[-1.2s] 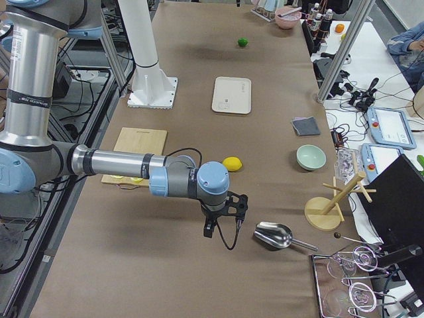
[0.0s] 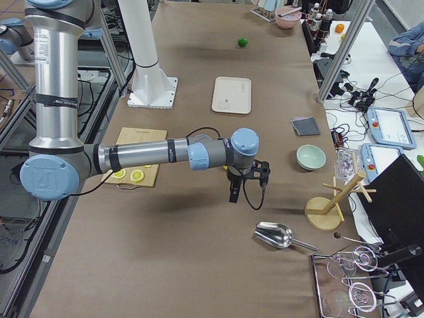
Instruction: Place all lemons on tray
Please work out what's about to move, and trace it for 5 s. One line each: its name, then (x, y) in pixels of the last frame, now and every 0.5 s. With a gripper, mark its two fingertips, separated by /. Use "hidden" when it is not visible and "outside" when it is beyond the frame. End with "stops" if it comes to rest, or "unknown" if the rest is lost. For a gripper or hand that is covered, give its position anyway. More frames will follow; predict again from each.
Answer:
yellow lemon: (232, 164) (232, 164) (232, 164) (232, 164) (232, 164) (232, 164) (231, 164) (235, 149) (239, 133) (238, 115) (236, 99)
left gripper: (233, 202)/(235, 197) (238, 189)/(240, 183) (244, 176)/(246, 170) (244, 170)/(246, 163) (238, 170)/(240, 163) (235, 171)/(237, 162) (232, 171)/(234, 162) (236, 155)/(237, 147) (241, 138)/(240, 131) (240, 120)/(239, 113) (239, 103)/(237, 97)
right gripper: outside outside outside outside (252, 27)/(252, 25) (251, 33)/(252, 30) (250, 40)/(250, 37) (247, 43)/(248, 39) (244, 45)/(246, 41) (242, 45)/(243, 41) (241, 46)/(241, 42)

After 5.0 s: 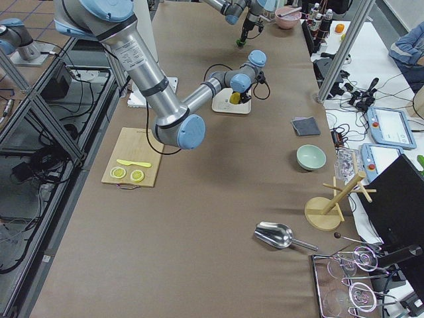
green lime-like lemon: (241, 42) (242, 46) (242, 49) (241, 54) (237, 68) (233, 79) (232, 83) (233, 84) (235, 84) stops
left gripper: (239, 103)/(237, 97) (239, 105)/(237, 98) (239, 106)/(236, 99) (241, 109)/(238, 103) (248, 118)/(245, 114) (253, 130)/(250, 128) (254, 149)/(250, 146) (251, 166)/(249, 162) (248, 182)/(247, 177) (244, 198)/(245, 193) (241, 206)/(242, 201)
right gripper: (240, 46)/(241, 42) (241, 48)/(242, 44) (241, 51)/(242, 47) (240, 56)/(241, 52) (235, 70)/(236, 66) (231, 81)/(232, 77) (230, 82)/(231, 79) outside outside outside outside

